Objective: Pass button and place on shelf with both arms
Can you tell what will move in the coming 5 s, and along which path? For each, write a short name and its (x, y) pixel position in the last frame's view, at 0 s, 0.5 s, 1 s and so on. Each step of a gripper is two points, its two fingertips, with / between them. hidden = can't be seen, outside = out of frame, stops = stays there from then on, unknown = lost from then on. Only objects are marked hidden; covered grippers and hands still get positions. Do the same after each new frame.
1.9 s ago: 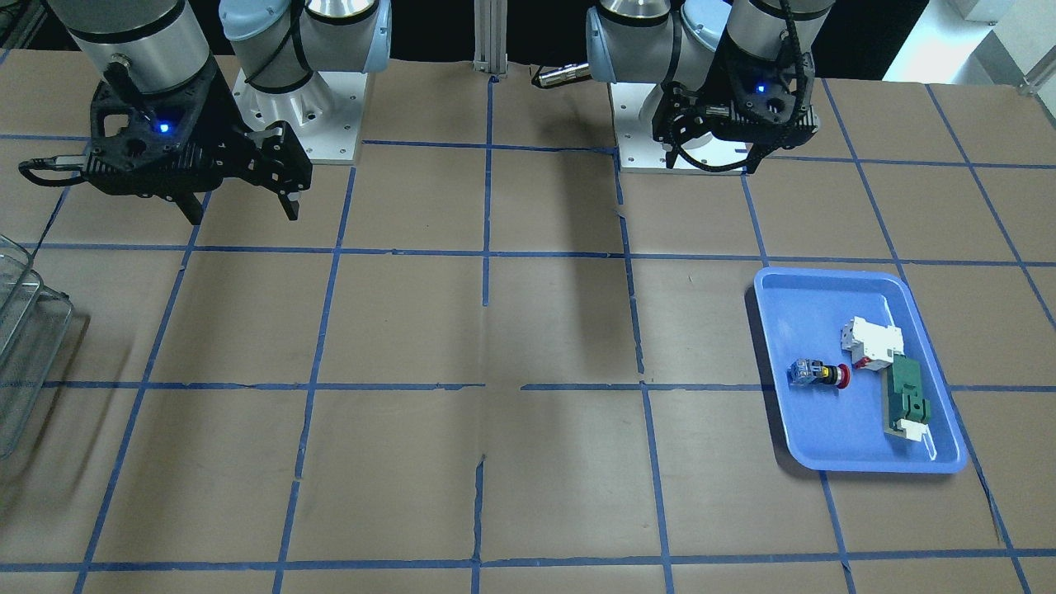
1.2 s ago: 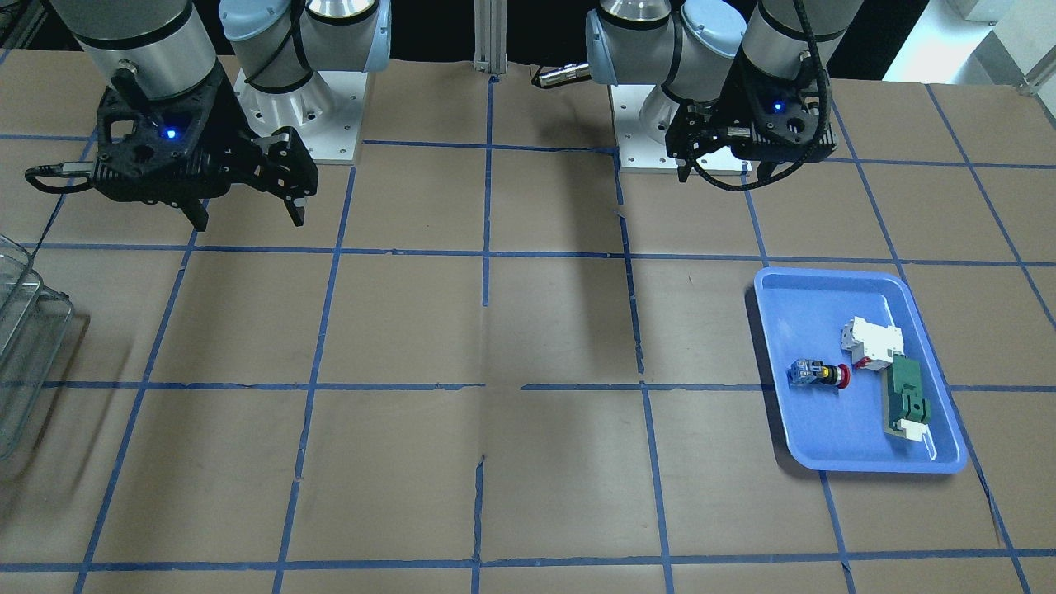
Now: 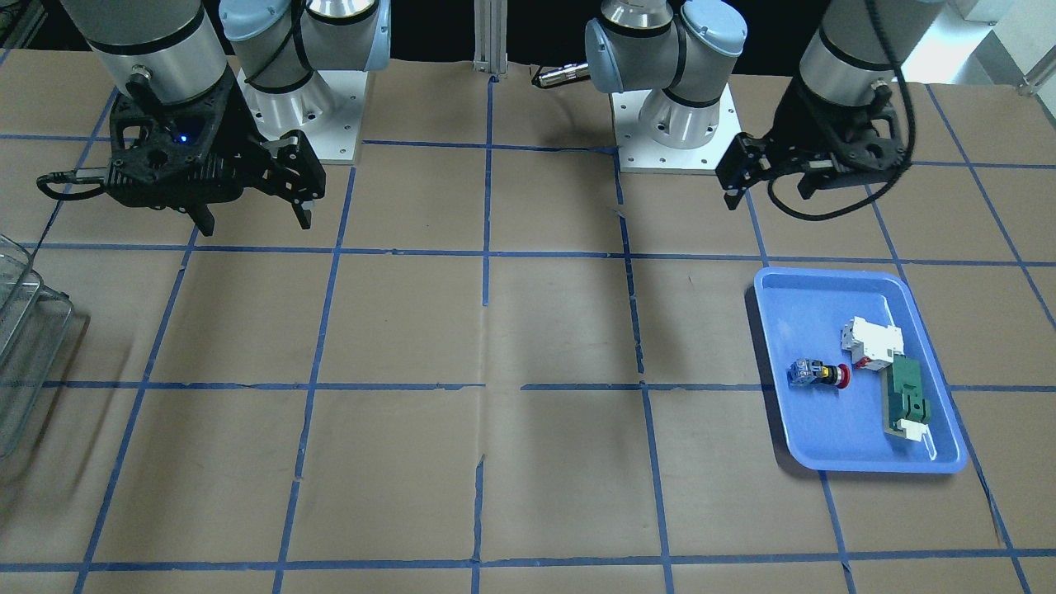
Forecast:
red push button switch: (820, 375) (820, 375) (820, 375) (820, 375) (820, 375) (820, 375) (820, 375) (820, 375) (820, 375) (826, 372) (753, 360)
robot's left gripper: (847, 211)/(788, 230) (896, 260)/(860, 296) (874, 319)/(861, 362) (858, 340)/(852, 386) (851, 341)/(849, 389) (845, 340)/(846, 387) (837, 340)/(840, 389) (834, 344)/(838, 392) (826, 361)/(829, 389) (826, 370)/(829, 387) (781, 373)/(783, 391)

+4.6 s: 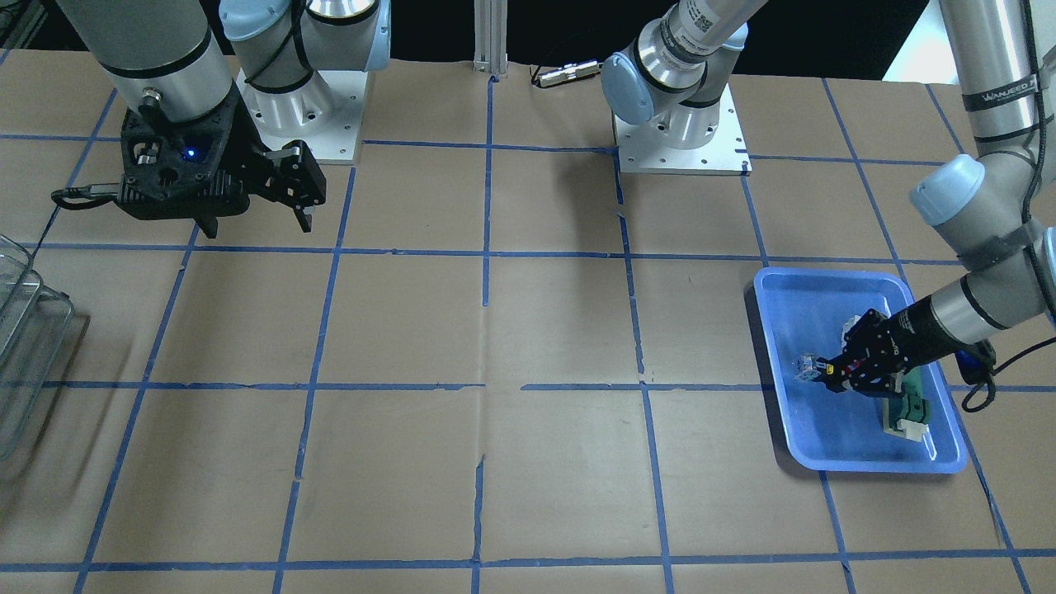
red push button switch: (827, 371) (744, 359) (662, 346) (598, 309) (538, 266) (490, 230) (471, 214) (466, 202) (462, 190) stops
robot's left gripper: (825, 371)/(828, 388) (772, 372)/(774, 390) (664, 348)/(665, 368) (577, 308)/(577, 328) (534, 268)/(535, 289) (497, 232)/(497, 253) (478, 212)/(477, 234) (476, 205)/(476, 227) stops
robot's right gripper: (303, 226)/(215, 231) (305, 227)/(217, 231) (337, 220)/(253, 232) (397, 194)/(321, 223) (441, 177)/(381, 227) (454, 156)/(405, 206) (468, 162)/(410, 202) (489, 154)/(429, 197) (497, 160)/(445, 197) (496, 164)/(449, 196) (500, 163)/(457, 192)

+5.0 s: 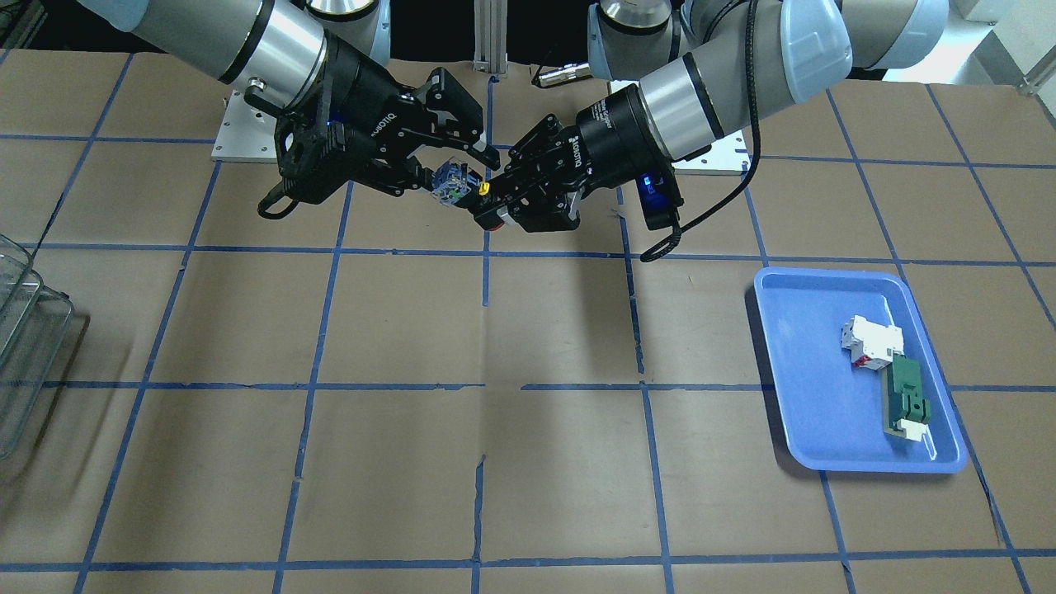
red push button switch: (467, 190) (469, 190) (471, 190) (472, 190) (473, 191) (438, 208) (346, 245) hidden hidden hidden hidden
robot's left gripper: (478, 199)/(478, 220) (479, 199)/(479, 221) (478, 198)/(478, 220) (478, 197)/(478, 219) (482, 180)/(486, 231) (536, 204)/(552, 268) (678, 268)/(681, 318) (786, 242)/(737, 271) (798, 227)/(728, 232) (783, 201)/(710, 197) (774, 192)/(701, 184)
robot's right gripper: (499, 163)/(457, 193) (501, 162)/(463, 189) (495, 168)/(470, 186) (495, 168)/(470, 185) (495, 168)/(470, 185) (478, 180)/(453, 196) (379, 222)/(352, 236) (206, 250)/(177, 263) (10, 252)/outside outside outside

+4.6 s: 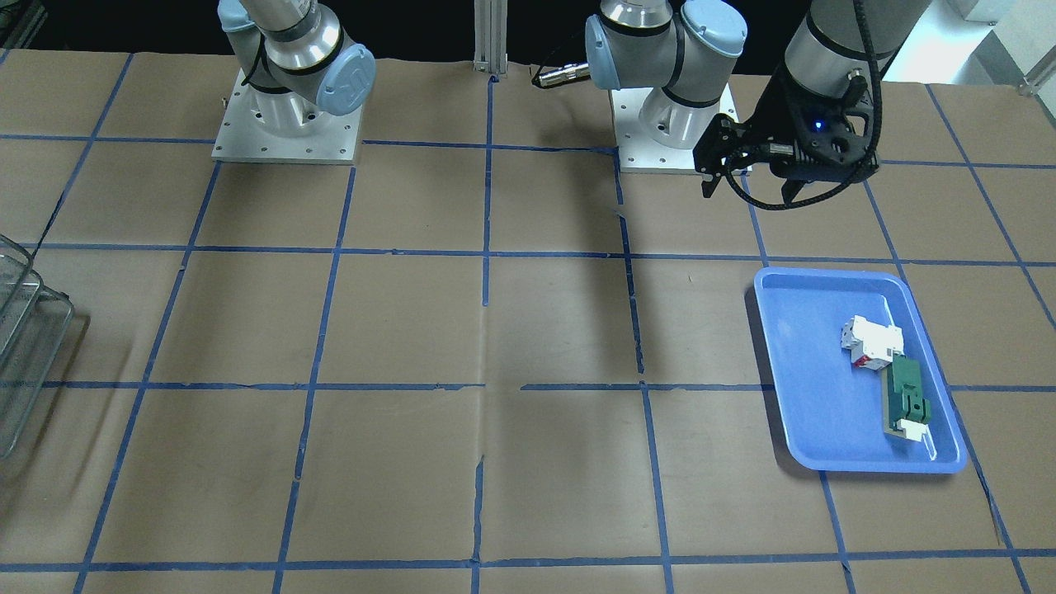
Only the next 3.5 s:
robot's left gripper: (781, 198)/(708, 194) (774, 192)/(701, 184) (774, 191)/(701, 184) (774, 189)/(700, 181) (774, 185)/(701, 177) (774, 186)/(701, 178) (774, 184)/(701, 176) (774, 177)/(701, 170)
robot's right gripper: outside outside outside outside (160, 230)/(58, 260) (334, 201)/(241, 219) (324, 206)/(233, 211) (318, 206)/(229, 208)

